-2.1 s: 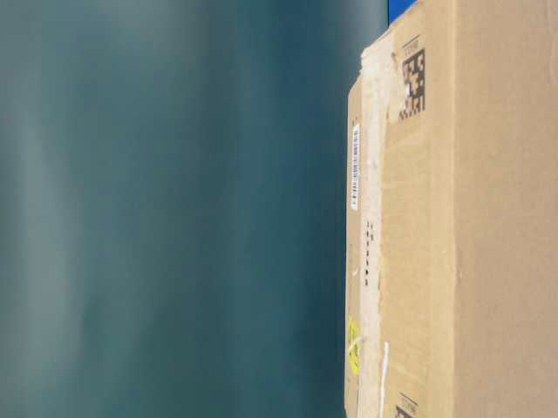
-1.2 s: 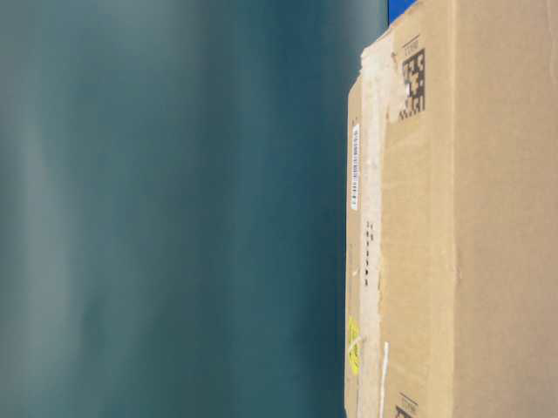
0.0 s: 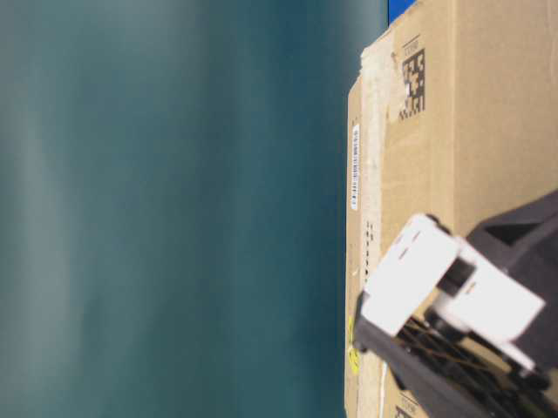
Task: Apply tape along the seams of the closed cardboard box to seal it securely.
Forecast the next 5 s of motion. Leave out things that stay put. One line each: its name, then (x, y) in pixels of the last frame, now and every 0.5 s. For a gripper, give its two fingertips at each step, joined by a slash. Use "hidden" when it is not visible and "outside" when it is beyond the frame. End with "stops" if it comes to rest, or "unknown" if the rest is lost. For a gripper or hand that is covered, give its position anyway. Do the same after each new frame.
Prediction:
brown tape strip: hidden hidden hidden hidden (255, 215) (281, 216) (335, 241) (364, 268) (364, 279) stops
left gripper: outside outside outside outside (181, 244)/(194, 248) (228, 241)/(237, 248) (290, 249)/(299, 257) (354, 317)/(363, 327) (368, 332)/(375, 343) stops

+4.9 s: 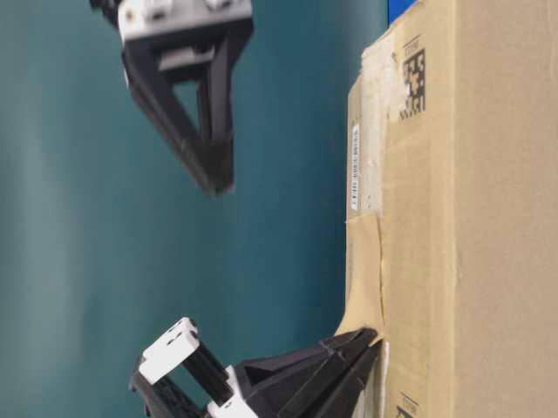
brown tape strip: (364, 279) (364, 279) (365, 279) (367, 281) (368, 285) (368, 291) (369, 297) (372, 297) (377, 295) (375, 294) (372, 293)
left gripper: (371, 330)/(378, 341) (371, 330)/(378, 341) (372, 330)/(380, 341) (368, 328)/(376, 338) (360, 321)/(374, 342) (348, 306)/(376, 354) (336, 290)/(377, 365) (319, 295)/(365, 371) (300, 305)/(350, 376) (244, 315)/(266, 343) (281, 300)/(289, 306)
right gripper: (224, 191)/(214, 192) (305, 250)/(295, 248) (371, 253)/(362, 253) (378, 254)/(369, 254) (382, 254)/(373, 253) (383, 252)/(374, 251) (384, 250)/(376, 249) (385, 243)/(376, 242) (385, 234)/(376, 233) (307, 240)/(300, 239) (305, 276)/(299, 274)

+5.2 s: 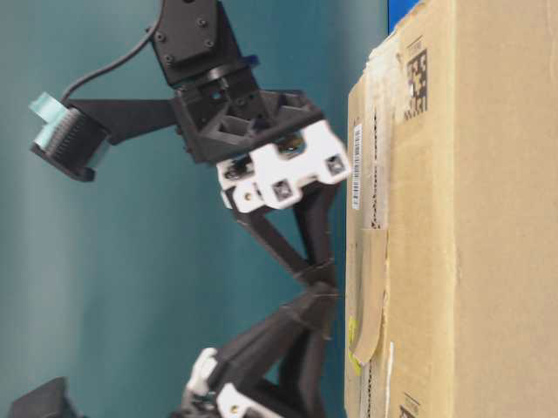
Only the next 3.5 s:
brown tape strip: (371, 293) (377, 294) (382, 294) (380, 293) (375, 293) (381, 294) (390, 294) (391, 294)
left gripper: (326, 286)/(334, 292) (351, 304)/(358, 310) (376, 322)/(383, 329) (364, 340)/(371, 346) (347, 277)/(357, 283) (377, 280)/(387, 287) (387, 314)/(397, 320) (385, 342)/(396, 348)
right gripper: (330, 299)/(323, 296) (356, 278)/(350, 275) (383, 257)/(376, 254) (364, 219)/(358, 217) (321, 280)/(315, 278) (380, 304)/(372, 301) (393, 288)/(386, 286) (395, 256)/(388, 254)

